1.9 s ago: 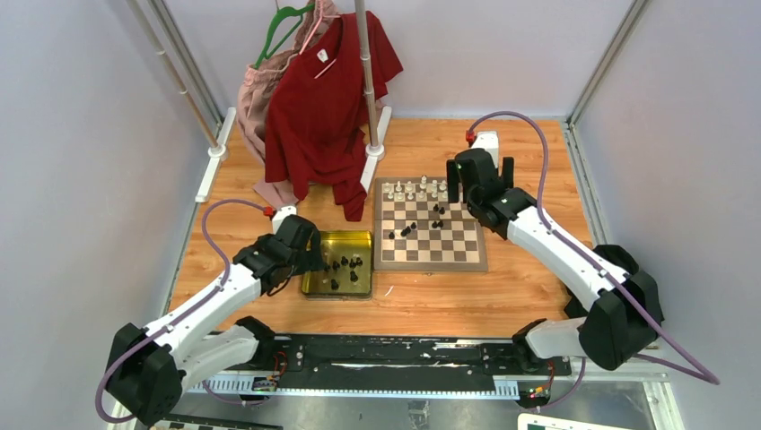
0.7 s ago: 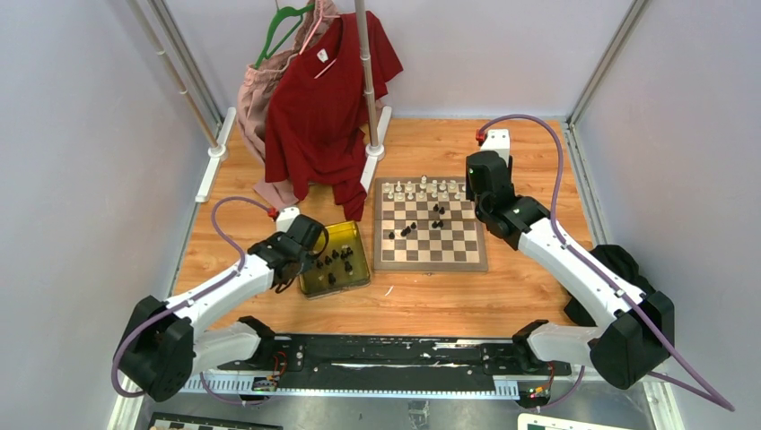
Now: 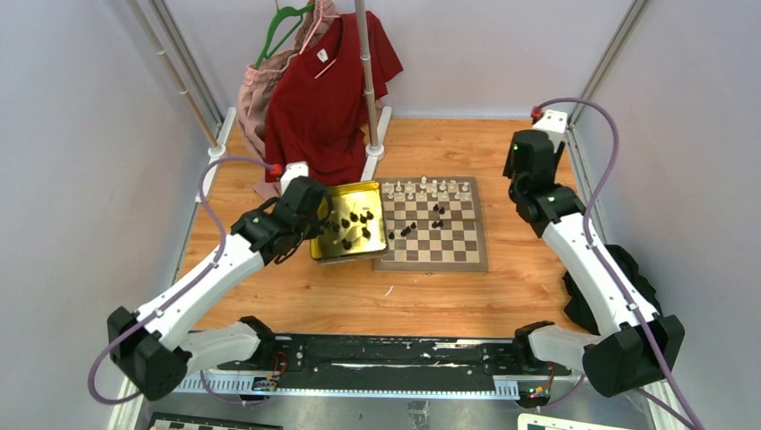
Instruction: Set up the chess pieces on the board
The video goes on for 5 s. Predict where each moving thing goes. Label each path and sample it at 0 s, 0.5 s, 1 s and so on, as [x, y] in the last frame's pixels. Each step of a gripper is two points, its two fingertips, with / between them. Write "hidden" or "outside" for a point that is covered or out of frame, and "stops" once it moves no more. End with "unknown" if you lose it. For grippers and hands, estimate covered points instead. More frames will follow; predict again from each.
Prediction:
yellow tin of black chess pieces: [348, 222] [423, 188] [494, 204] [515, 230] [527, 249] [533, 257] [528, 265] [524, 269] [521, 260] stops
robot's left gripper: [312, 223]/[312, 223] [386, 181]/[386, 181] [461, 189]/[461, 189] [488, 215]/[489, 215] [501, 225]/[501, 225] [521, 229]/[521, 229] [508, 228]/[513, 245] [499, 215]/[510, 243] [486, 181]/[506, 208] [436, 190]/[459, 203] [390, 184]/[412, 185]
robot's right gripper: [519, 159]/[540, 163] [545, 155]/[567, 163] [588, 148]/[611, 163] [585, 171]/[609, 188] [590, 181]/[613, 200] [592, 183]/[615, 203] [590, 185]/[613, 205] [589, 184]/[612, 204] [591, 187]/[615, 207] [555, 218]/[578, 232] [539, 233]/[562, 243]

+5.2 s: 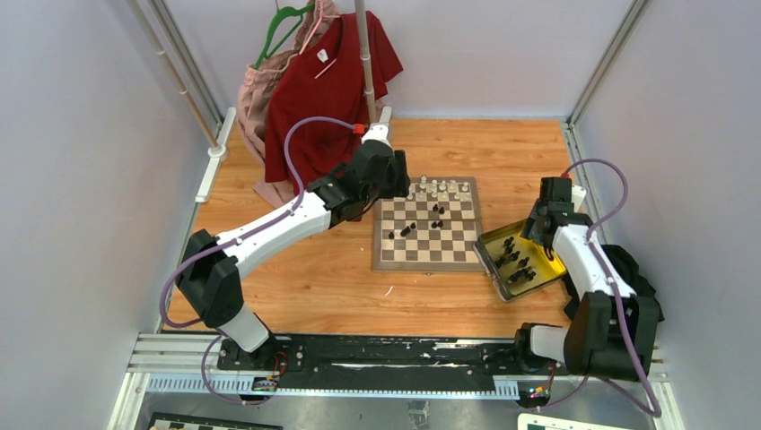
yellow tin of black chess pieces: [521, 259] [523, 254] [526, 249] [529, 243] [531, 236] [531, 230] stops
robot's left gripper: [387, 180]/[409, 180] [382, 175]/[402, 174] [387, 178]/[406, 177] [380, 175]/[399, 174] [362, 192]/[381, 191] [351, 193]/[370, 191] [347, 192]/[371, 190] [335, 200]/[363, 196] [336, 210]/[363, 206] stops
robot's right gripper: [534, 237]/[556, 247] [534, 223]/[556, 232] [537, 220]/[559, 228] [542, 210]/[564, 220] [552, 209]/[571, 221] [558, 208]/[570, 218] [550, 178]/[574, 193] [488, 179]/[503, 180] [443, 206]/[452, 204] [439, 211]/[448, 209] [438, 209]/[445, 207]

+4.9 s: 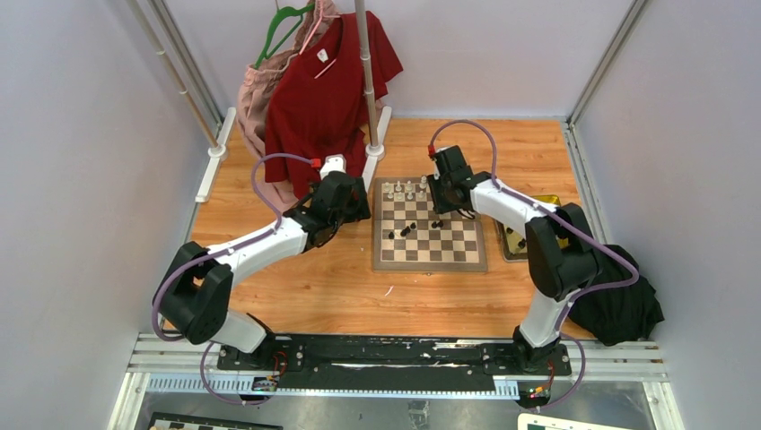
robot's right gripper: [437, 208]/[445, 206] [441, 208]/[442, 208] [453, 208]/[455, 208] [470, 241]/[471, 241] [472, 243]/[474, 242] [470, 240]/[475, 240] [464, 233]/[476, 232] [445, 208]/[456, 207] [432, 201]/[443, 200] [432, 204]/[438, 203] [434, 204]/[435, 203]

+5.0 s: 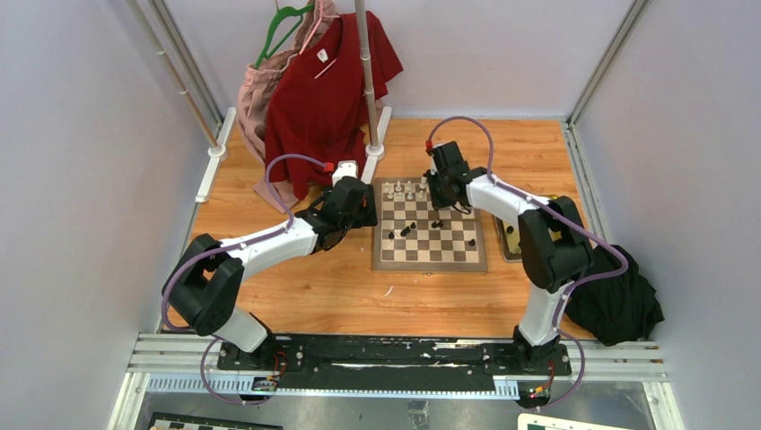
robot's right gripper: [434, 203]/[435, 203] [447, 202]/[449, 202] [463, 237]/[464, 236] [458, 243]/[460, 243] [456, 240]/[457, 240] [453, 243]/[461, 241] [447, 226]/[454, 224] [442, 226]/[449, 224] [439, 222]/[446, 220] [440, 221]/[442, 221] [444, 219]/[446, 218]

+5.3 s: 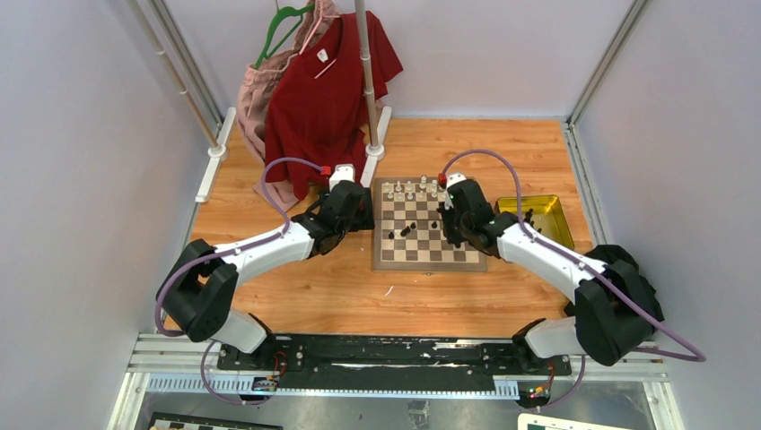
robot's right gripper: [446, 232]/[447, 232] [446, 243]/[448, 243] [446, 244]/[448, 243] [444, 244]/[449, 242] [438, 234]/[445, 231] [430, 228]/[437, 225] [430, 225]/[437, 223] [432, 222]/[435, 221] [435, 219]/[436, 218] [436, 239]/[437, 239] [434, 240]/[435, 240]

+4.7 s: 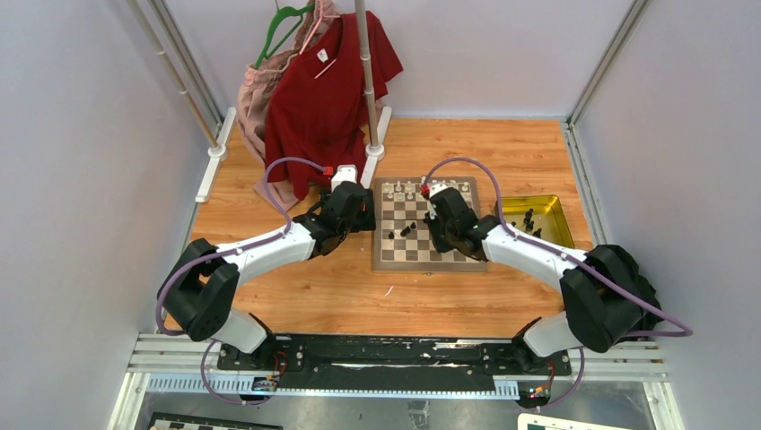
robot's right gripper: [435, 241]/[436, 241] [433, 242]/[434, 242] [429, 243]/[434, 241] [419, 229]/[425, 227] [412, 223]/[417, 220] [413, 226]/[415, 224] [414, 221]/[415, 221] [423, 230]/[425, 230] [423, 237]/[424, 237] stops

